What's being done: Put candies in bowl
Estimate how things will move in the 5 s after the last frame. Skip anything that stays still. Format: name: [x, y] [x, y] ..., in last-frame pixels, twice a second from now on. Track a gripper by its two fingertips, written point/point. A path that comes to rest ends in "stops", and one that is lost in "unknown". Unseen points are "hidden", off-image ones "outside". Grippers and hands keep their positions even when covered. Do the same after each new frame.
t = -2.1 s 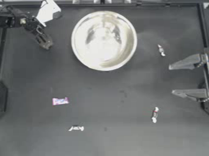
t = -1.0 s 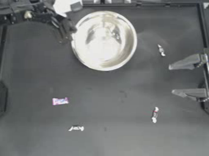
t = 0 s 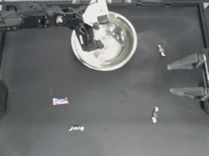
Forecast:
left gripper: [98, 28]/[104, 47] [95, 25]/[99, 41] [86, 24]/[91, 42] [78, 31]/[83, 50] [74, 36]/[79, 54] [73, 39]/[78, 57] [73, 43]/[77, 60] [72, 45]/[77, 62] [71, 46]/[76, 63] stops
right gripper: [168, 67]/[170, 90] [174, 43]/[170, 59] [178, 33]/[168, 44] [172, 36]/[162, 43] [174, 39]/[164, 42] [171, 42]/[161, 45] [169, 45]/[157, 49] [167, 47]/[156, 51] [166, 47]/[155, 52] [165, 48]/[156, 52] [164, 49]/[158, 52]

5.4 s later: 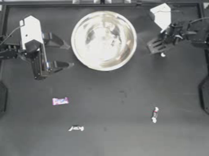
brown candy with white twisted ends: [113, 43] [113, 43] [113, 43] [113, 44] [114, 47] stops
brown candy with white twisted ends: [161, 51] [159, 41] hidden hidden [109, 38] stops
left gripper: [70, 48]/[74, 64] [70, 48]/[74, 64] [70, 48]/[74, 65] [68, 52]/[72, 69] [62, 62]/[65, 81] [59, 74]/[61, 92] [58, 82]/[59, 100] [57, 88]/[58, 105] [59, 92]/[59, 108] [62, 93]/[62, 110] [62, 94]/[62, 110]
right gripper: [163, 50]/[160, 51] [153, 38]/[150, 40] [130, 32]/[127, 34] [115, 31]/[112, 35] [117, 23]/[108, 34] [118, 31]/[109, 47] [121, 42]/[113, 61] [121, 47]/[115, 67] [122, 47]/[116, 68] stops

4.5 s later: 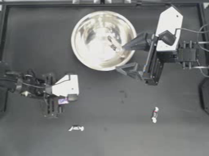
pink and purple candy packet: [60, 101] [60, 101] [61, 101] [61, 101] [63, 96] [69, 78] [80, 53] [94, 41] [105, 43] stops
left gripper: [62, 93]/[62, 110] [62, 94]/[62, 110] [62, 96]/[62, 106] [62, 98]/[62, 103] [63, 95]/[63, 98] [69, 76]/[70, 79] [81, 51]/[82, 55] [93, 36]/[95, 42] [97, 29]/[101, 43] [87, 48]/[91, 64] [78, 67]/[81, 84]
right gripper: [122, 48]/[116, 68] [121, 48]/[115, 69] [121, 49]/[115, 69] [121, 49]/[115, 69] [122, 49]/[116, 69] [124, 50]/[118, 70] [125, 50]/[119, 71] [125, 51]/[119, 72] [126, 52]/[120, 73] [128, 53]/[122, 74] [130, 55]/[124, 75]

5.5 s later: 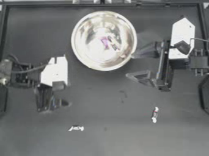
left gripper: [70, 85]/[71, 104] [70, 99]/[71, 118] [71, 111]/[71, 129] [75, 116]/[75, 133] [77, 117]/[77, 134] [77, 118]/[76, 135] [77, 119]/[77, 136] [78, 119]/[78, 135] [77, 123]/[77, 132] [74, 124]/[74, 127] [71, 118]/[71, 121]
right gripper: [132, 56]/[126, 75] [133, 57]/[129, 76] [134, 58]/[131, 78] [134, 60]/[131, 80] [134, 60]/[131, 80] [134, 60]/[131, 80] [134, 60]/[131, 80] [134, 61]/[131, 81] stops

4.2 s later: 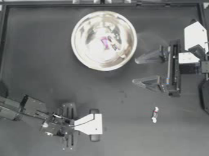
left gripper: [76, 126]/[76, 130] [73, 121]/[73, 124] [74, 105]/[74, 109] [83, 75]/[84, 78] [93, 53]/[94, 55] [99, 45]/[100, 48] [101, 31]/[106, 41] [91, 33]/[100, 52] [84, 40]/[91, 61] [80, 47]/[86, 66] [77, 51]/[82, 69]
right gripper: [135, 61]/[132, 81] [135, 61]/[132, 81] [135, 61]/[132, 81] [136, 62]/[133, 82] [136, 63]/[133, 83] [136, 64]/[132, 84] [137, 65]/[133, 84] [149, 75]/[142, 85] [161, 88]/[150, 92] [166, 103]/[150, 105] [164, 111]/[148, 111]

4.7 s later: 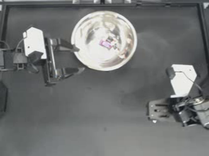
left gripper: [79, 50]/[85, 68] [75, 52]/[80, 70] [71, 54]/[75, 71] [67, 56]/[71, 73] [67, 56]/[71, 73] [67, 57]/[70, 74] stops
right gripper: [164, 110]/[149, 111] [164, 111]/[148, 112] [163, 113]/[147, 112] [162, 114]/[146, 113] [162, 115]/[145, 114] [161, 115]/[146, 114] [158, 115]/[152, 115] [157, 115]/[154, 115] [155, 114]/[152, 113] [149, 103]/[146, 102] [137, 80]/[134, 80]

